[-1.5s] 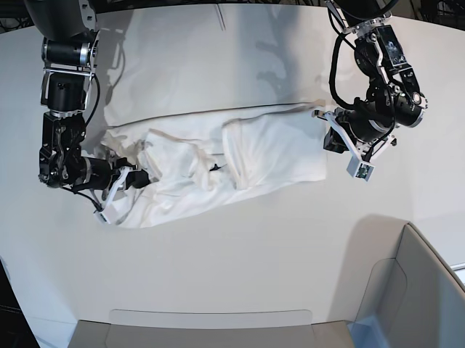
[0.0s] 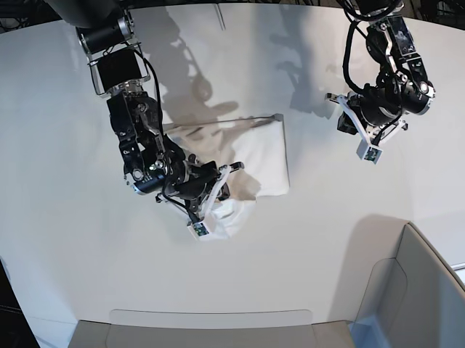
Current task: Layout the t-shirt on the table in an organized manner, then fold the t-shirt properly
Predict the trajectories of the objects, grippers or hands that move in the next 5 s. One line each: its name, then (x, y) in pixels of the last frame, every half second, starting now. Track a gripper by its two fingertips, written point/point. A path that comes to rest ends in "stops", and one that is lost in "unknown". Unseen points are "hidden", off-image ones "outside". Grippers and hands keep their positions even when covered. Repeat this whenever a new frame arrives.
white t-shirt: (227, 167) (231, 165) (236, 162) (238, 161) (238, 159) (238, 158) (238, 159) (238, 159) (238, 159) (259, 151) (276, 145)
robot's left gripper: (342, 128)/(336, 125) (342, 125)/(336, 122) (339, 120)/(333, 117) (356, 144)/(350, 141) (292, 160)/(286, 155) (264, 179)/(259, 173) (259, 172)/(254, 168) (282, 186)/(276, 181) (280, 138)/(275, 134) (279, 132)/(274, 128) (296, 181)/(291, 177)
robot's right gripper: (221, 196)/(218, 196) (244, 178)/(240, 180) (299, 169)/(284, 183) (237, 192)/(227, 197) (218, 170)/(215, 171) (232, 162)/(229, 163) (227, 166)/(224, 167) (209, 218)/(206, 219) (191, 213)/(188, 214) (198, 194)/(195, 195) (212, 141)/(209, 143)

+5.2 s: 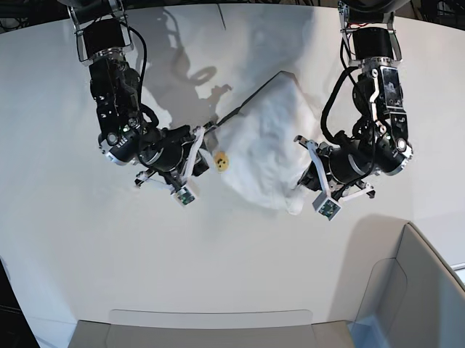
robot's left gripper: (306, 180)/(301, 175) (324, 108)/(319, 104) (316, 135)/(311, 132) (320, 155)/(315, 153) (339, 170)/(335, 167) (391, 152)/(391, 152) (390, 121)/(390, 121) (389, 99)/(389, 99) (387, 60)/(386, 60) (382, 18)/(382, 18) outside
robot's right gripper: (202, 166)/(199, 168) (192, 179)/(189, 181) (229, 141)/(227, 142) (239, 118)/(236, 120) (225, 159)/(222, 162) (179, 150)/(179, 150) (174, 125)/(174, 125) (158, 101)/(157, 101) (133, 53)/(133, 53) (147, 8)/(147, 8) outside

